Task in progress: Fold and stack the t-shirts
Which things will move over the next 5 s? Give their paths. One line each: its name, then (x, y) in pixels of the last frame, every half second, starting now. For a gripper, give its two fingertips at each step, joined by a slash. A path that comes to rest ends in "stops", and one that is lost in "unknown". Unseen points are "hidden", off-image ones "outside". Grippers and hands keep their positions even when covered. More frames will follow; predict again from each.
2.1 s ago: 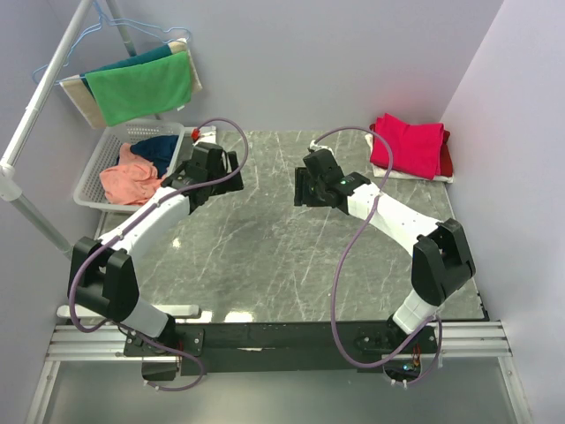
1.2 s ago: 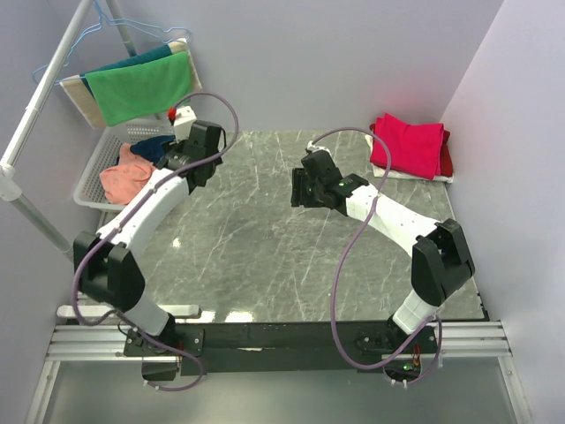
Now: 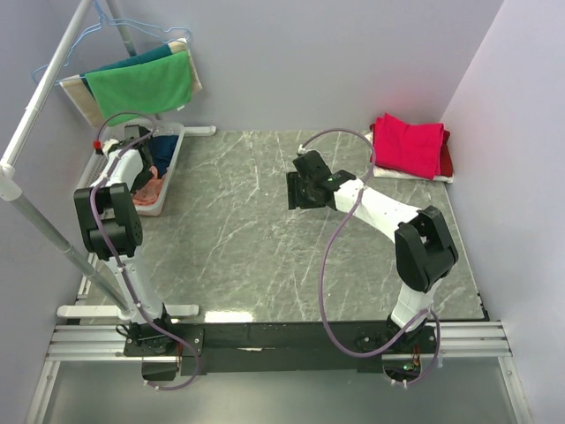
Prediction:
salmon pink t-shirt: (132, 178) (136, 177) (150, 170) (197, 170) (239, 175) (293, 205) (286, 207) (278, 203) (272, 199) stops
robot's left gripper: (130, 197)/(139, 187) (141, 190)/(141, 190) (191, 144)/(191, 144) (275, 132)/(275, 132) (318, 145)/(318, 145) (339, 167)/(341, 168) (303, 175)/(305, 175) (285, 155)/(286, 155) (269, 142)/(298, 141) (234, 155)/(264, 152) (225, 168)/(255, 164)
robot's right gripper: (290, 205)/(307, 204) (290, 202)/(307, 201) (303, 195)/(319, 196) (350, 172)/(365, 179) (353, 175)/(368, 182) (370, 176)/(384, 184) (362, 187)/(378, 194) (332, 208)/(349, 209) (321, 225)/(337, 222) (319, 217)/(331, 214) (317, 223)/(328, 220)

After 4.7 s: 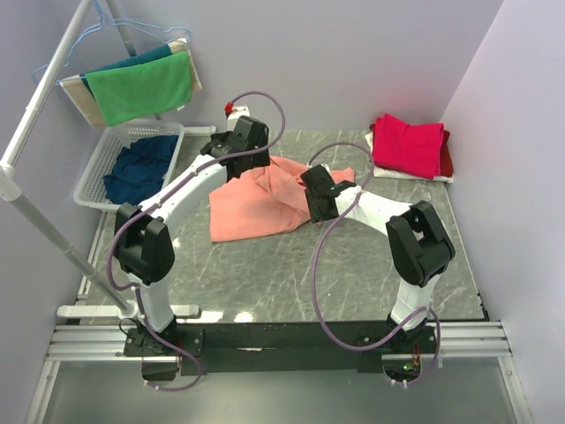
salmon pink t-shirt: (272, 199) (272, 199) (272, 199) (276, 202) (285, 210) (291, 213) (291, 211) (306, 199) (312, 196) stops
robot's left gripper: (229, 163)/(259, 159) (225, 168)/(254, 164) (224, 168)/(254, 163) (221, 168)/(250, 163) (216, 173)/(246, 168) (214, 184)/(244, 179) (215, 184)/(245, 179) (227, 192)/(256, 189) (275, 224)/(302, 230) (274, 221)/(299, 225) (277, 218)/(277, 218)
robot's right gripper: (319, 218)/(330, 215) (314, 228)/(324, 224) (312, 218)/(318, 216) (321, 216)/(321, 216) (319, 193)/(319, 193) (310, 188)/(310, 188) (299, 186)/(299, 186) (326, 139)/(326, 139) (313, 166)/(313, 166) stops

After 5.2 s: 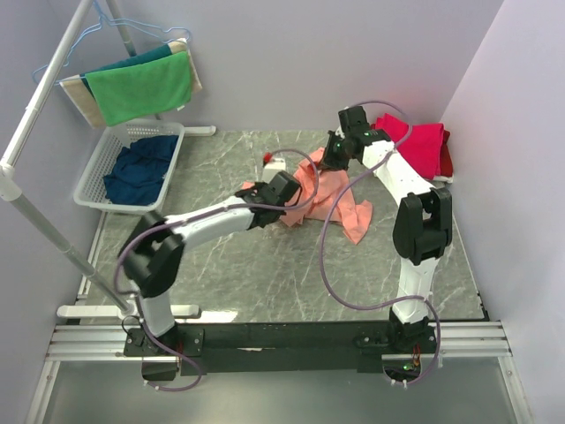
salmon pink t-shirt: (313, 193) (306, 192) (304, 192) (284, 194) (288, 210) (290, 234) (283, 232) stops
robot's left gripper: (272, 205)/(272, 205) (230, 176)/(230, 176) (212, 173)/(212, 173) (190, 160)/(190, 160) (196, 158)/(197, 158) (237, 214)/(237, 214) (214, 193)/(221, 190) (221, 188)/(239, 182) (252, 219)/(263, 216) (251, 228)/(261, 225) (249, 234)/(259, 231)
robot's right gripper: (319, 168)/(319, 168) (335, 180)/(335, 180) (349, 180)/(349, 180) (356, 164)/(356, 164) (369, 156)/(369, 156) (325, 192)/(325, 192) (323, 182)/(323, 182) (323, 180)/(323, 180) (321, 186)/(321, 186) stops

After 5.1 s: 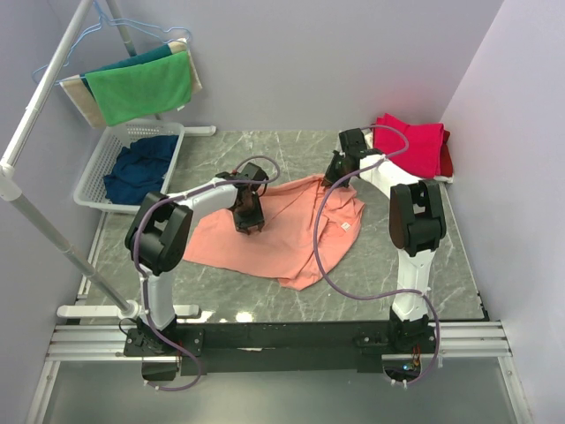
salmon pink t-shirt: (280, 231) (280, 231) (279, 230) (278, 230) (274, 228) (268, 224) (261, 207) (265, 175) (297, 176) (310, 210) (297, 195)
robot's left gripper: (249, 233)/(260, 230) (252, 229)/(258, 227) (255, 226)/(255, 226) (239, 207)/(239, 207) (200, 174)/(200, 174) (189, 173)/(189, 173) (173, 138)/(173, 138) (124, 110)/(124, 110) (117, 93)/(117, 93) (70, 112)/(70, 112) (151, 91)/(151, 91)
robot's right gripper: (324, 185)/(324, 185) (323, 185)/(323, 185) (323, 186)/(323, 186) (327, 189)/(327, 189) (326, 186)/(327, 186) (330, 183)/(330, 183) (349, 134)/(349, 134) (397, 123)/(397, 123) (432, 112)/(432, 112) (532, 152)/(532, 152) (402, 85)/(402, 85)

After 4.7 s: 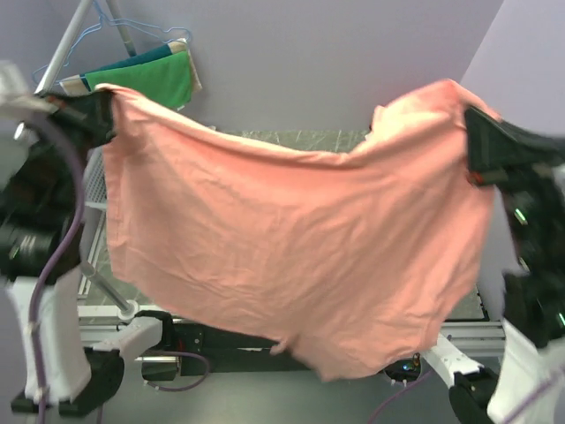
salmon pink t-shirt: (298, 234) (296, 158) (303, 136) (310, 204) (290, 228) (283, 230) (284, 223) (283, 224) (278, 231) (276, 236) (276, 238)
robot's left gripper: (110, 86)/(110, 86) (152, 83)/(152, 83) (115, 90)/(115, 90) (72, 90)/(72, 90) (164, 124)/(164, 124) (200, 165)/(200, 165) (204, 146)/(204, 146) (195, 148)/(195, 148) (194, 157)/(194, 157) (189, 169)/(189, 169) (184, 176)/(184, 176)
robot's right gripper: (466, 98)/(466, 98) (402, 82)/(402, 82) (456, 98)/(456, 98) (519, 124)/(519, 124) (390, 112)/(390, 112) (350, 144)/(350, 144) (353, 142)/(353, 142) (363, 163)/(363, 163) (361, 194)/(361, 194) (364, 208)/(364, 208) (367, 216)/(367, 216)

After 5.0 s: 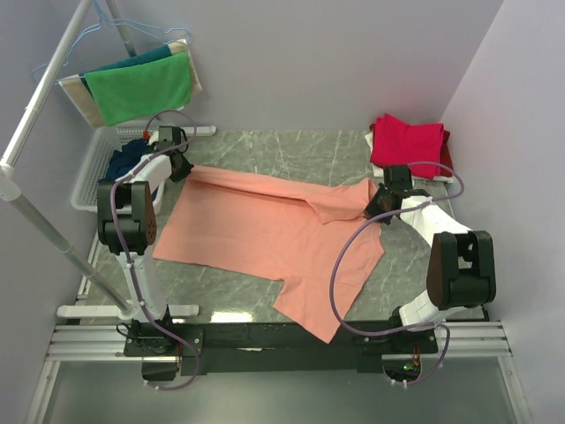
salmon pink t-shirt: (276, 238) (277, 238) (278, 238) (279, 238) (279, 238) (279, 239) (283, 242) (296, 248) (306, 253) (301, 251) (297, 249)
robot's left gripper: (184, 176)/(184, 176) (180, 176)/(200, 162) (184, 180)/(205, 166) (173, 189)/(190, 177) (180, 182)/(200, 170) (192, 183)/(214, 172) (194, 195)/(216, 184) (195, 191)/(217, 182) (206, 191)/(228, 183) (214, 190)/(234, 186) (202, 187)/(222, 183)
robot's right gripper: (367, 216)/(367, 216) (365, 216)/(371, 220) (341, 205)/(346, 207) (327, 213)/(331, 214) (328, 220)/(332, 221) (327, 249)/(332, 249) (335, 255)/(338, 256) (362, 268)/(364, 268) (364, 247)/(366, 247) (359, 222)/(362, 223) (367, 217)/(369, 218)

